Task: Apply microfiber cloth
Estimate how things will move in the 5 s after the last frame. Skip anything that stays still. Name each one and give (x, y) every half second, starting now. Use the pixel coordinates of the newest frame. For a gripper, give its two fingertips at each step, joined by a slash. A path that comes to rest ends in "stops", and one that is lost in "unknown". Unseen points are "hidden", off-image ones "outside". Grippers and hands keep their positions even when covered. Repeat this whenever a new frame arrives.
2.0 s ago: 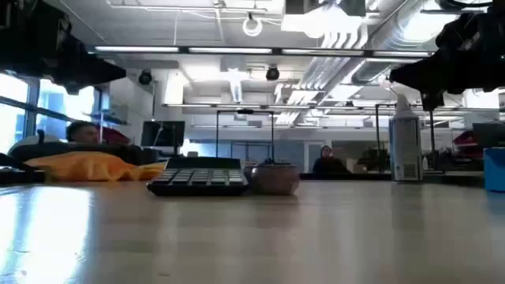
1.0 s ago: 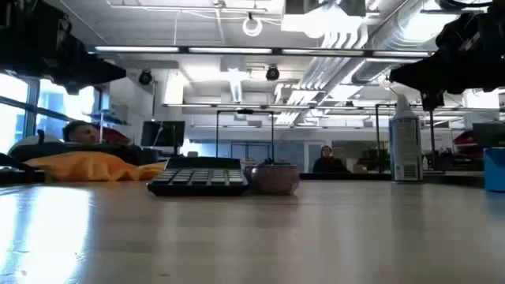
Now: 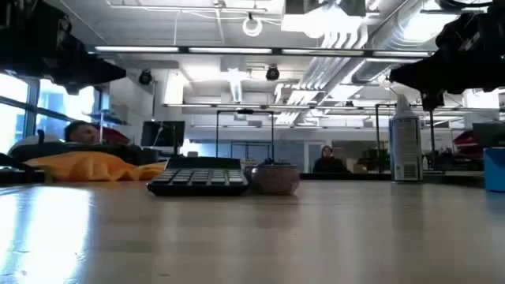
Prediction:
dark teal tablet: hidden hidden hidden hidden hidden hidden hidden hidden hidden (20, 193) (53, 195)
left gripper: (125, 73)/(122, 76) (125, 73)/(122, 76) (125, 72)/(122, 75) (122, 55)/(118, 59) (109, 0)/(103, 5) outside outside outside outside (4, 183)/(0, 181) (52, 156)/(46, 155)

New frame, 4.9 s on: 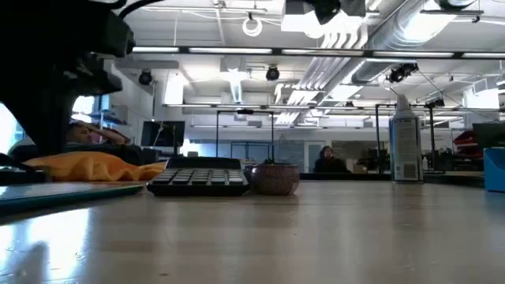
dark teal tablet: (51, 195) (59, 196) (59, 196) (61, 196) (65, 196) (65, 185) (62, 168) (59, 150) (146, 37) (207, 11) (199, 4)
black calculator: (199, 177) (201, 177) (201, 177) (211, 177) (215, 177) stops
small pink ceramic pot: (275, 179) (275, 179) (275, 179) (285, 179) (290, 179) (293, 179) (296, 179) stops
left gripper: (52, 156)/(46, 155) outside outside (8, 188)/(0, 188) (11, 187)/(1, 188) (14, 170)/(3, 173) (17, 141)/(6, 149) (20, 114)/(8, 126) (67, 85)/(55, 75) outside outside
right gripper: outside (137, 44)/(143, 54) (105, 148)/(114, 183) (55, 153)/(70, 194) (64, 164)/(83, 200) (72, 159)/(91, 200) (65, 141)/(82, 196) (59, 124)/(75, 188) (126, 8)/(133, 30) outside outside

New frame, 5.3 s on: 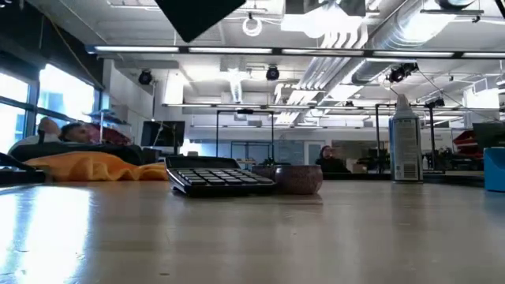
dark teal tablet: (193, 0) (175, 1) (168, 2) (169, 2) (170, 2) (171, 2) (171, 3) (157, 9) (149, 18) (150, 29) (150, 35)

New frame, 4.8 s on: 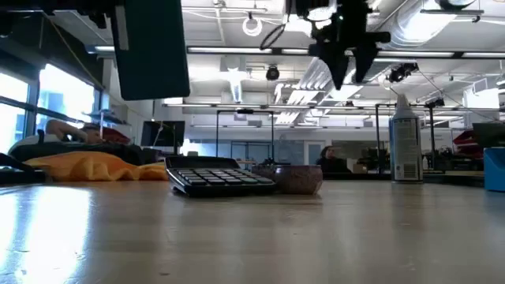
dark teal tablet: (150, 35) (151, 35) (152, 39) (153, 39) (153, 39) (151, 32) (149, 26) (148, 20) (157, 17) (183, 25) (219, 39)
air duster spray can: (406, 142) (408, 142) (410, 142) (410, 142) (410, 142) (383, 120) (356, 99) (329, 77) (316, 85) (298, 79) (278, 63)
left gripper: (130, 0)/(130, 5) (133, 0)/(133, 5) (140, 2)/(138, 7) (141, 2)/(140, 7) (141, 2)/(140, 7) outside outside outside outside outside (225, 3)/(221, 9)
right gripper: (339, 90)/(357, 83) (373, 89)/(401, 85) (364, 86)/(391, 85) (380, 92)/(405, 87) (390, 106)/(416, 101) (369, 79)/(393, 73) (349, 52)/(370, 45) (328, 24)/(347, 17) outside outside outside

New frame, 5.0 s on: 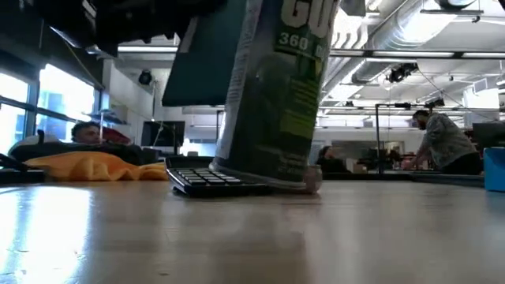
dark teal tablet: (219, 39) (224, 39) (230, 38) (233, 39) (233, 41) (233, 39) (217, 47) (211, 46) (218, 50) (225, 54) (224, 51)
air duster spray can: (278, 63) (295, 68) (313, 73) (300, 78) (268, 83) stops
left gripper: (225, 3)/(221, 9) (228, 3)/(224, 9) (231, 2)/(228, 8) (234, 3)/(230, 9) (237, 6)/(233, 12) (237, 4)/(233, 9) (221, 3)/(217, 9) (215, 0)/(211, 5) (220, 4)/(217, 9) stops

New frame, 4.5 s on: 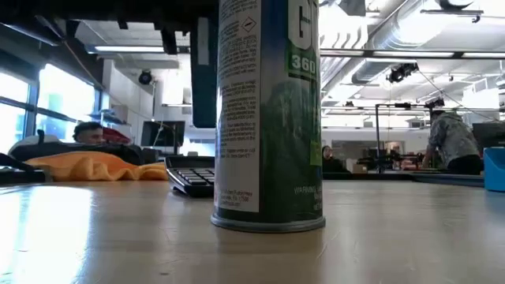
dark teal tablet: (225, 54) (224, 51) (223, 49) (223, 46) (223, 44) (223, 43) (218, 51) (209, 64) (201, 78) (195, 73) (191, 57)
left gripper: (226, 8)/(223, 13) (223, 5)/(220, 10) (221, 2)/(218, 7) (219, 0)/(216, 5) (219, 0)/(216, 4) (219, 0)/(216, 4) (218, 6)/(214, 10) (215, 15)/(211, 20) (213, 25)/(208, 29) (210, 25)/(205, 30) (208, 19)/(203, 24)

